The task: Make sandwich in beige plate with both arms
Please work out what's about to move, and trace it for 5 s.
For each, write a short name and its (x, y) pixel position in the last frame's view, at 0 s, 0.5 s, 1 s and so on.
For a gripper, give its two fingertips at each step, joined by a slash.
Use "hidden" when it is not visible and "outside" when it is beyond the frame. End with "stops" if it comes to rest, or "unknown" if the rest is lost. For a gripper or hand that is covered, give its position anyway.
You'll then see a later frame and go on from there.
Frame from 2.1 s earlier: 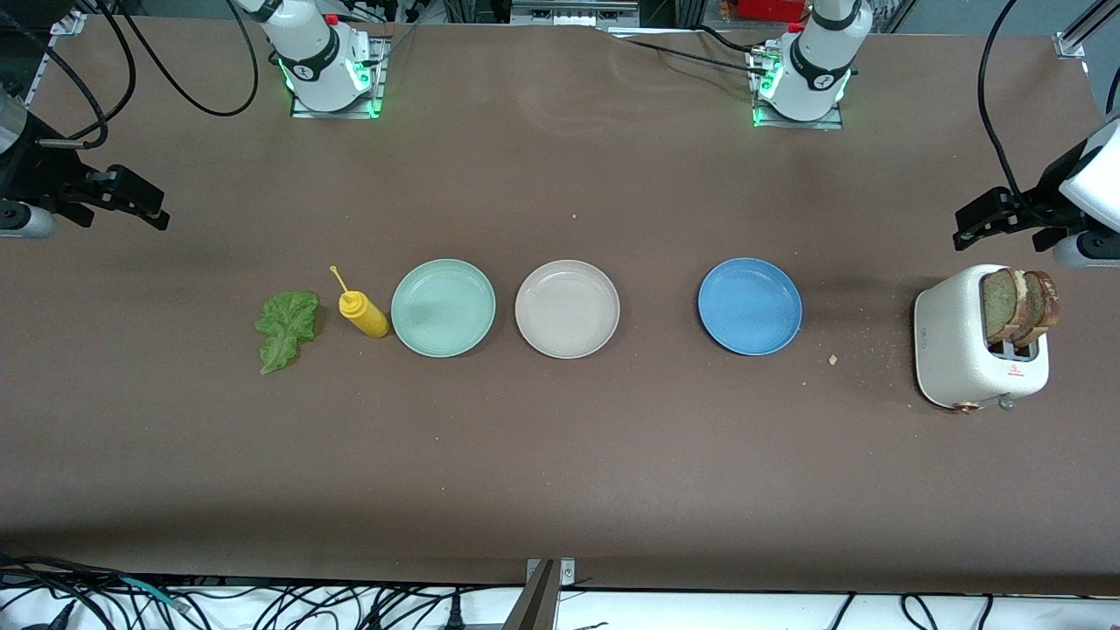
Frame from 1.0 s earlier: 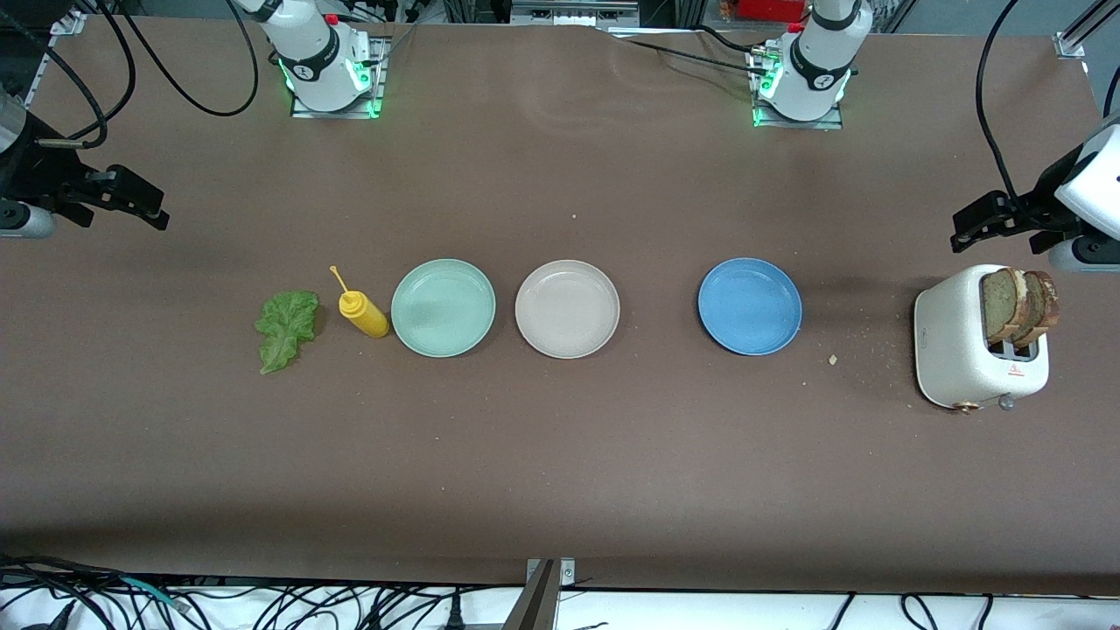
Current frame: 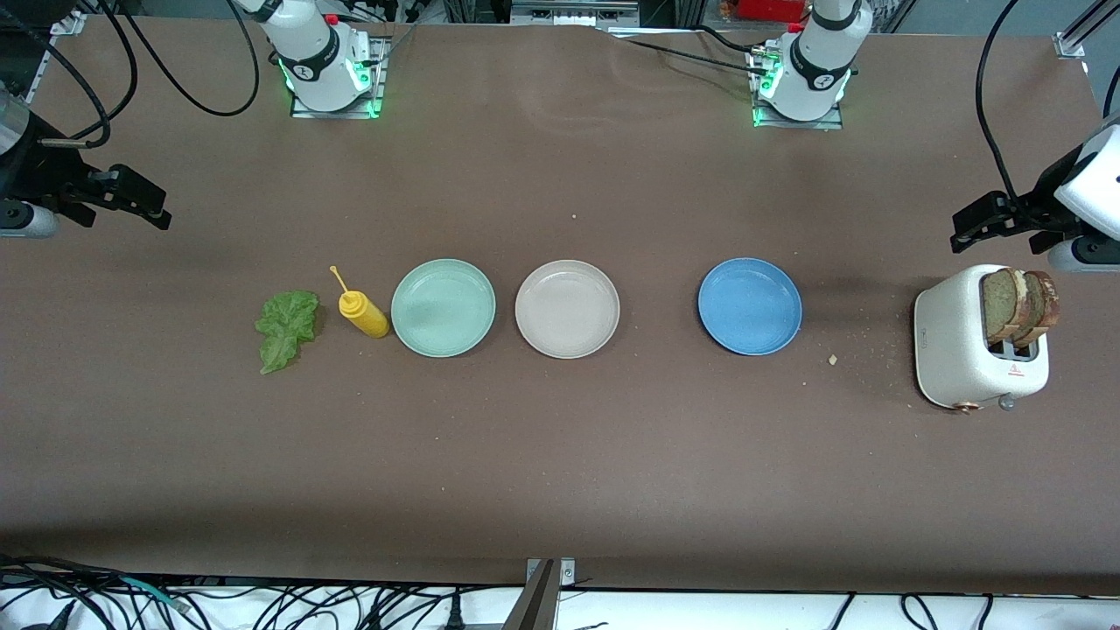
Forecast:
robot's left gripper: (956, 244)/(1030, 244) (956, 244)/(1029, 245) (955, 244)/(1029, 245) (955, 244)/(1029, 245) (955, 244)/(1029, 245) (955, 245)/(1028, 245) (955, 247)/(1028, 247) (954, 249)/(1028, 249) (958, 263)/(1030, 261) (995, 276)/(1066, 277) (1000, 294)/(1067, 297)
robot's right gripper: (94, 221)/(164, 224) (95, 221)/(165, 223) (95, 221)/(165, 223) (95, 220)/(165, 223) (95, 220)/(165, 223) (95, 220)/(165, 223) (95, 220)/(165, 223) (95, 220)/(165, 223) (96, 220)/(165, 223) (108, 219)/(177, 220) (135, 245)/(200, 237)

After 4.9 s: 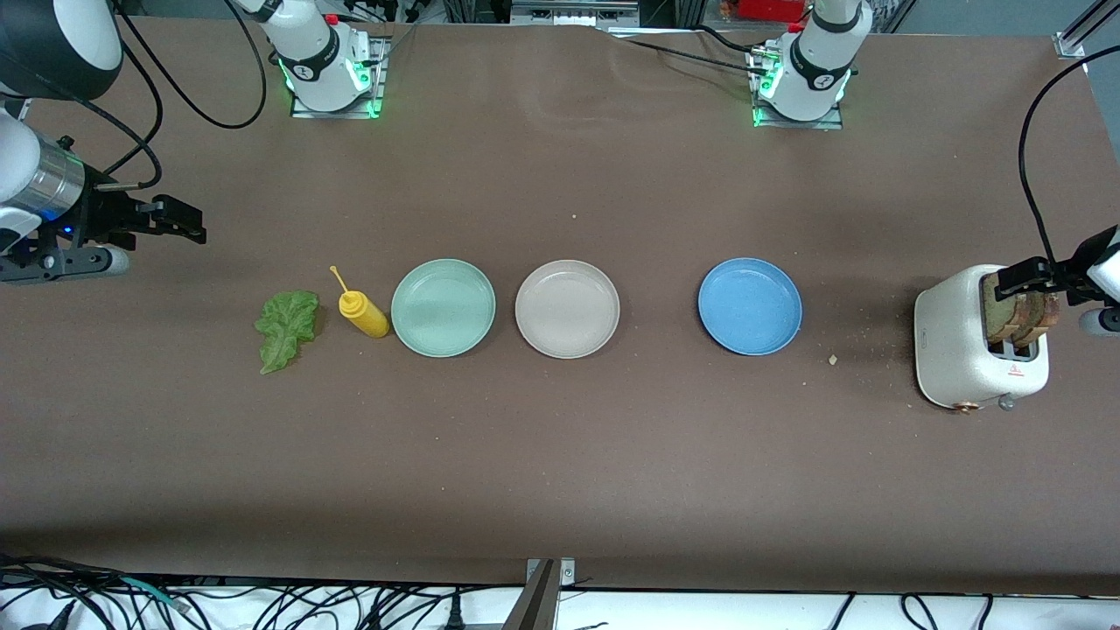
yellow mustard bottle: (362, 310) (362, 310) (362, 310) (362, 310) (362, 310) (362, 310) (362, 310) (349, 312) (330, 316) (309, 318) (276, 317)
bread slice: (1003, 306) (1003, 306) (1003, 306) (1003, 306) (1003, 306) (1004, 307) (1015, 312) (940, 304) (832, 292) (729, 279) (644, 268)
robot's left gripper: (1001, 292)/(1068, 295) (989, 301)/(1052, 305) (985, 301)/(1045, 304) (974, 306)/(1030, 309) (991, 305)/(1020, 307) (1003, 306)/(1011, 307) (1030, 308)/(1039, 309) (1035, 308)/(1042, 310) (890, 297)/(895, 299) (731, 282)/(736, 283) (648, 272)/(652, 273)
robot's right gripper: (135, 243)/(200, 237) (131, 262)/(192, 240) (168, 280)/(206, 242) (223, 324)/(243, 274) (288, 342)/(295, 293) (338, 332)/(337, 286) (366, 333)/(366, 288) (377, 320)/(376, 298) (365, 322)/(364, 310) (325, 324)/(324, 316) (290, 319)/(289, 311)

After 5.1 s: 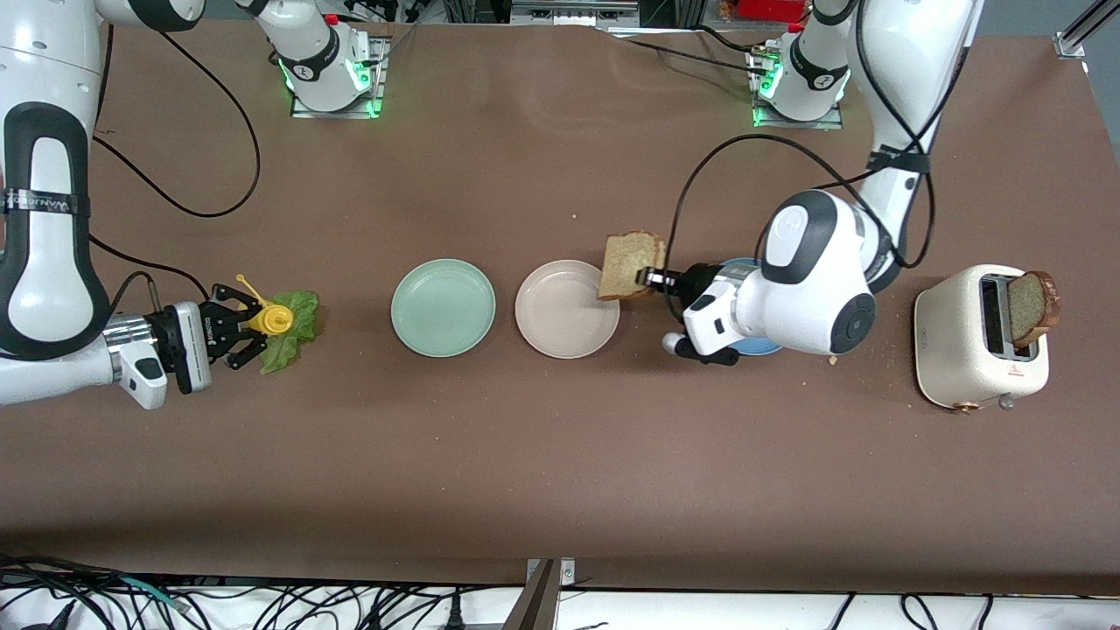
yellow mustard bottle: (271, 317) (271, 311) (272, 311) (280, 310) (286, 310) (289, 311) (289, 312) (297, 313) (295, 313) (325, 303) (394, 286)
bread slice: (632, 266) (569, 289) (553, 294) (553, 296) (555, 299) (560, 304) (567, 310) stops
robot's left gripper: (636, 274)/(641, 275) (571, 296)/(575, 296) (556, 298)/(560, 299) (556, 300)/(560, 301) (555, 301)/(564, 302) (549, 302)/(582, 307) (566, 312)/(605, 317) (595, 330)/(636, 334) (669, 343)/(714, 349) (748, 345)/(797, 350) (817, 341)/(871, 343)
robot's right gripper: (287, 319)/(286, 311) (287, 312)/(285, 305) (287, 312)/(286, 304) (295, 310)/(294, 302) (300, 309)/(298, 301) (302, 311)/(300, 303) (302, 312)/(301, 304) (311, 314)/(309, 306) (308, 314)/(307, 306) (317, 306)/(316, 298) (390, 291)/(389, 284)

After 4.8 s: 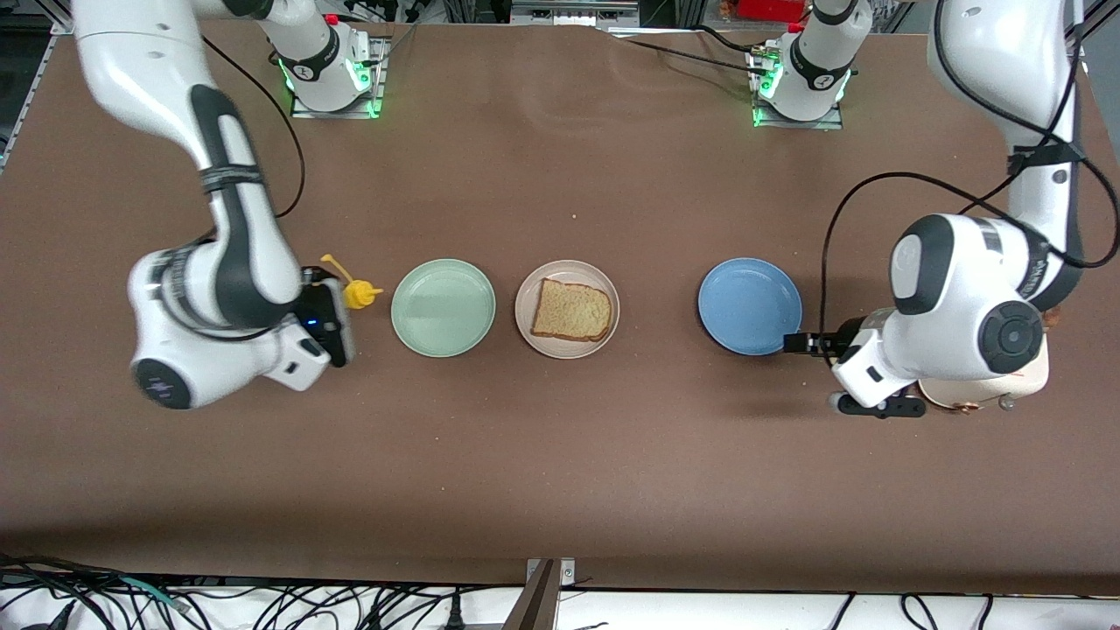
yellow mustard bottle: (352, 294) (446, 276) (429, 257) (408, 242) (394, 238) (389, 240) (333, 260) (343, 283) (348, 291) stops
robot's left gripper: (789, 343)/(840, 346) (844, 340)/(899, 340) (862, 340)/(918, 339) (877, 339)/(936, 338) stops
robot's right gripper: (350, 296)/(349, 288) (432, 289)/(433, 282) (455, 272)/(456, 264) (432, 257)/(434, 250) (420, 256)/(422, 249) (416, 257)/(418, 250) (382, 268)/(384, 260) (333, 282)/(332, 274) (350, 290)/(349, 282) (362, 300)/(359, 293) (362, 291)/(359, 284)

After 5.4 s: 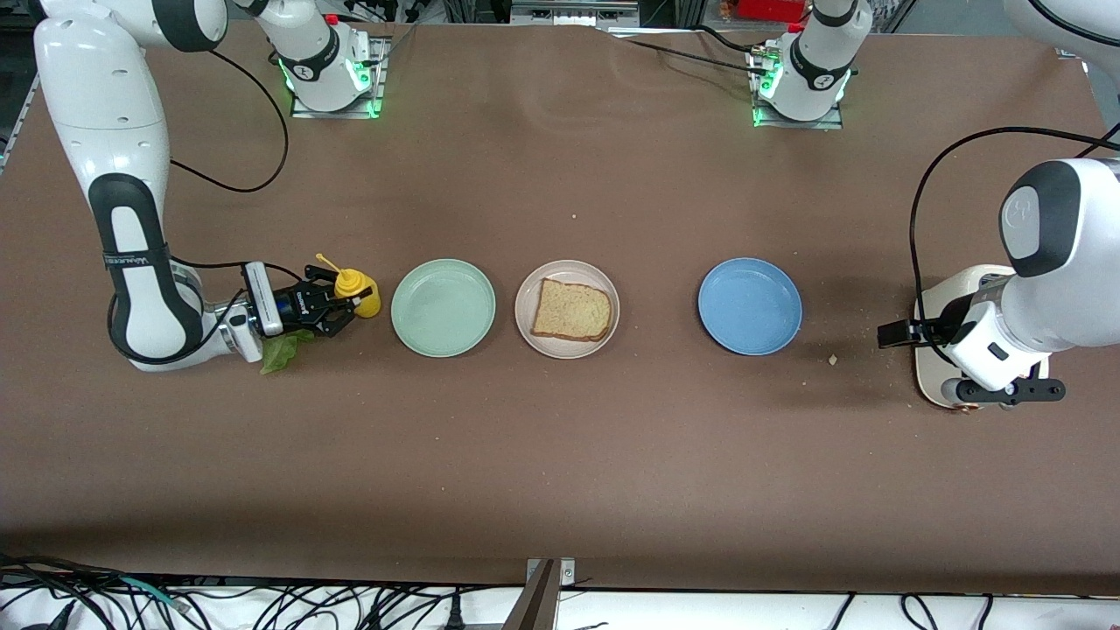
robot's right gripper: (372, 289)/(370, 283) (371, 290)/(369, 283) (372, 289)/(370, 283) (365, 303)/(358, 277) (324, 322)/(313, 277) (272, 328)/(266, 280) (215, 354)/(237, 317) (221, 349)/(259, 331) (249, 347)/(293, 340) (255, 338)/(285, 333) (269, 335)/(273, 335)

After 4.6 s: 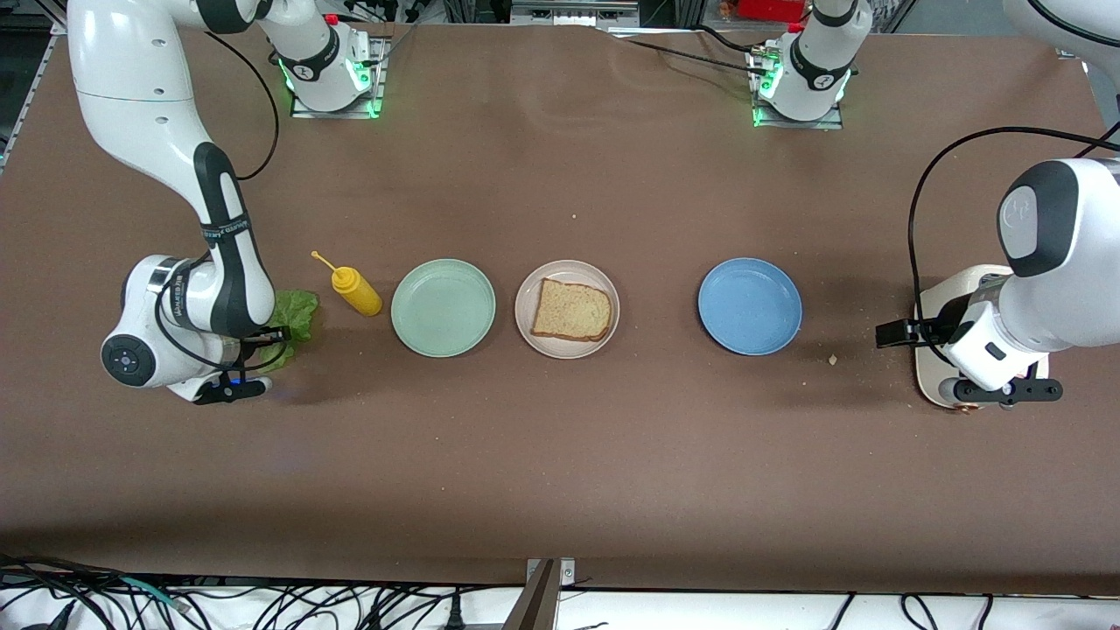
green lettuce leaf: (285, 329) (282, 326) (270, 336) (250, 336) (228, 302) (304, 282) (454, 307) (545, 317) (561, 315) (553, 316) (548, 318)
robot's right gripper: (257, 337)/(283, 333) (270, 335)/(272, 335) (267, 341)/(269, 341) (246, 341)/(249, 340) (204, 297)/(207, 296) (282, 270)/(284, 270) (470, 303)/(473, 303) (543, 322)/(546, 323) (556, 318)/(558, 318) (537, 319)/(570, 323) (492, 319)/(540, 322)

